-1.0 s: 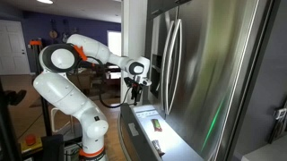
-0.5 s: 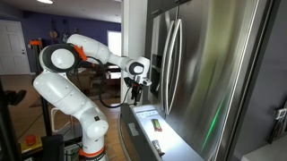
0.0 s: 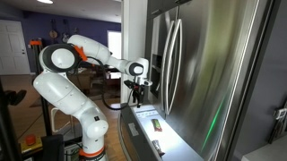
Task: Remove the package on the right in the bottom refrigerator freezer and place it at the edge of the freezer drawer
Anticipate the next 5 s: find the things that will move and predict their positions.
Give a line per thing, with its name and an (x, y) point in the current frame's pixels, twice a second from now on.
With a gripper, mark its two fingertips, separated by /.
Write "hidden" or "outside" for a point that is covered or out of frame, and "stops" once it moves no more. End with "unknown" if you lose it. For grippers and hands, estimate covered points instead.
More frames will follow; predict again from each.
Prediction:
gripper: (139, 108)/(134, 103) (148, 120)/(141, 116) (153, 125)/(146, 119) (153, 125)/(146, 119) (156, 136)/(149, 128) (159, 141)/(151, 133) (159, 142)/(150, 135) (164, 143)/(153, 139) (164, 147)/(153, 143) (165, 150)/(154, 146) (162, 152)/(155, 149)

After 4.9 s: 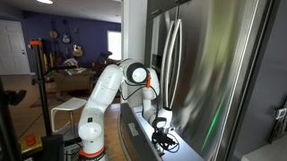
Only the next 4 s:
dark brown and silver snack package: (158, 148) (159, 148) (158, 143) (156, 138) (149, 132) (143, 126) (135, 127) (134, 131) (134, 131)
gripper: (163, 152)/(155, 149) (161, 150)/(158, 149) (160, 146)/(158, 145) (157, 139)/(155, 139) (153, 131)/(151, 130) (144, 126)/(142, 125) (137, 128)/(135, 127) (140, 129)/(132, 125) (145, 122)/(134, 116)

